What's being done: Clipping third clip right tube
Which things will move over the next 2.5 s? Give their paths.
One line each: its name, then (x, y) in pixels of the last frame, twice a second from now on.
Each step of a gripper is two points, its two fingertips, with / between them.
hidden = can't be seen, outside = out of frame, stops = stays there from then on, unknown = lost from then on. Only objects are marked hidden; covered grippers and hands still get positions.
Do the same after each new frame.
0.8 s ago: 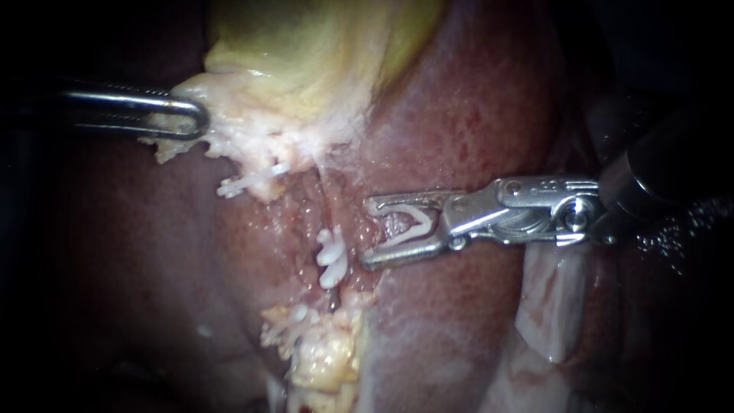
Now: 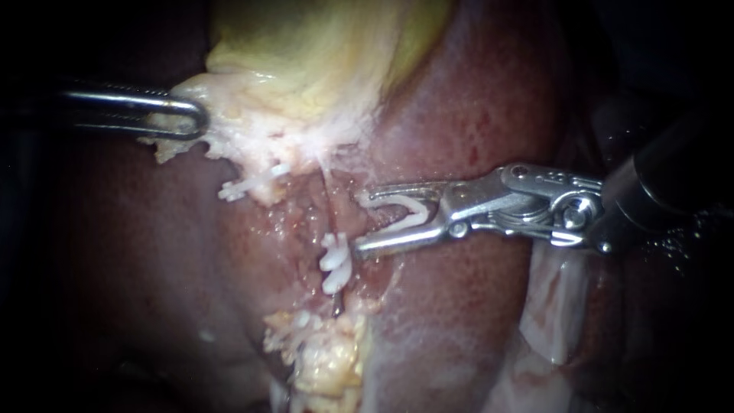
white surgical clip: (395, 215) (362, 208) (345, 205) (333, 207) (327, 213) (325, 213)
white surgical clip: (334, 252) (334, 256) (338, 257) (341, 260) (343, 262) (346, 262)
right gripper: (360, 193)/(354, 248) (334, 186)/(320, 235) (311, 184)/(301, 232) (292, 189)/(287, 234) (281, 202)/(282, 236) (276, 210)/(279, 229)

